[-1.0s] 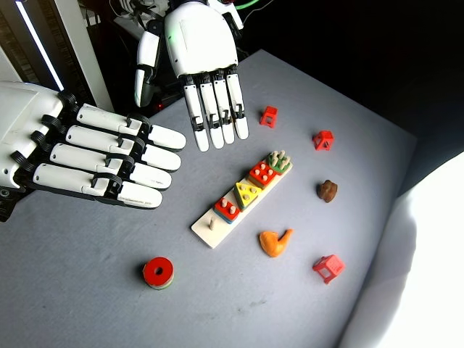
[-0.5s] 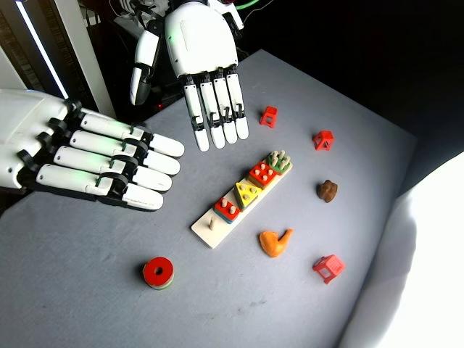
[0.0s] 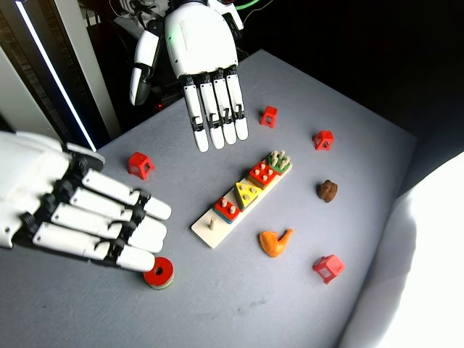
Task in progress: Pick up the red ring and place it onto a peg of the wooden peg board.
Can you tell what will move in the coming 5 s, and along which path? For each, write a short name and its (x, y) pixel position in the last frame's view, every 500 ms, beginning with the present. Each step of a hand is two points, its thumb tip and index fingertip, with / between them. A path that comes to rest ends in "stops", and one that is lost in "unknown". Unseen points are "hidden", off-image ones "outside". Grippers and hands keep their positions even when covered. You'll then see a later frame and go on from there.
left robot hand: (102, 164)/(169, 213) (93, 233)/(134, 260) (126, 261)/(170, 281) (146, 272)/(190, 287) (148, 272)/(185, 280) (146, 271)/(182, 277) (145, 271)/(181, 276) (145, 271)/(176, 275) (144, 271)/(171, 274) (154, 260)/(180, 262) (177, 233)/(204, 234)
right robot hand: (136, 103)/(203, 150) (137, 104)/(205, 151) (150, 108)/(220, 150) (153, 108)/(224, 148) stops

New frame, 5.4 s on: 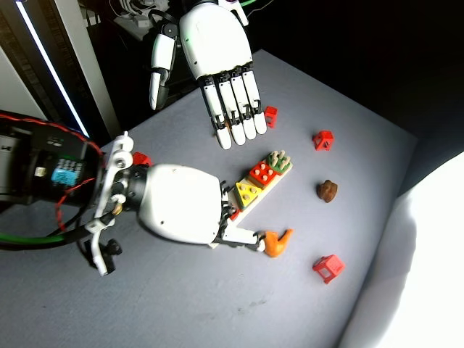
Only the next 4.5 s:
left robot hand: (196, 212)/(223, 212) (202, 215)/(228, 215) (202, 217)/(231, 217) (200, 214)/(228, 214) (200, 215)/(228, 215) (201, 216)/(229, 216) (201, 218)/(231, 218) (199, 218)/(238, 217) (186, 214)/(232, 219) (158, 206)/(201, 217)

